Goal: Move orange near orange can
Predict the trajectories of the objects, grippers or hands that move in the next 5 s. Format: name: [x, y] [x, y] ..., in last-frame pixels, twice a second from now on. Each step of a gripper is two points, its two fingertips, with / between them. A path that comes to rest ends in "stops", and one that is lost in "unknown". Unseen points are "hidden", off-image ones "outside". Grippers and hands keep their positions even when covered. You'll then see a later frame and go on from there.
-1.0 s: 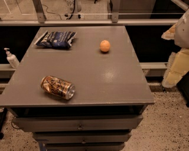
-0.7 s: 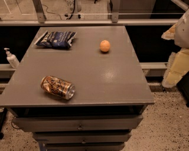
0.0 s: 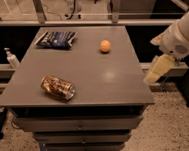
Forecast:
orange fruit: [105, 46] [105, 46] [105, 46] [105, 46] [105, 46] [105, 46] [105, 46] [106, 46] [107, 44] [107, 48] [106, 52]
white gripper with yellow fingers: [146, 81]/[152, 42] [126, 66]/[139, 35] [109, 53]/[127, 29] [101, 49]/[120, 29] [96, 48]/[115, 32] [98, 48]/[111, 36] [99, 49]/[106, 40] [101, 48]/[104, 43] [102, 46]/[106, 40] [102, 50]/[105, 43] [102, 54]/[105, 46]

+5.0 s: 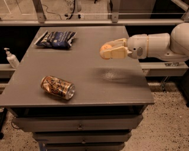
orange fruit: [106, 52] [98, 61] [91, 70] [89, 75] [87, 78] [86, 80] [85, 81] [84, 80] stops
white gripper with yellow fingers: [102, 54]/[105, 46] [94, 65]/[96, 55] [88, 75]/[89, 64] [86, 79]/[87, 68] [84, 82]/[85, 70] [83, 84]/[83, 73] [82, 86]/[82, 74] [81, 84]/[82, 73] [88, 95]/[86, 66] [91, 92]/[88, 63] [99, 84]/[94, 53]

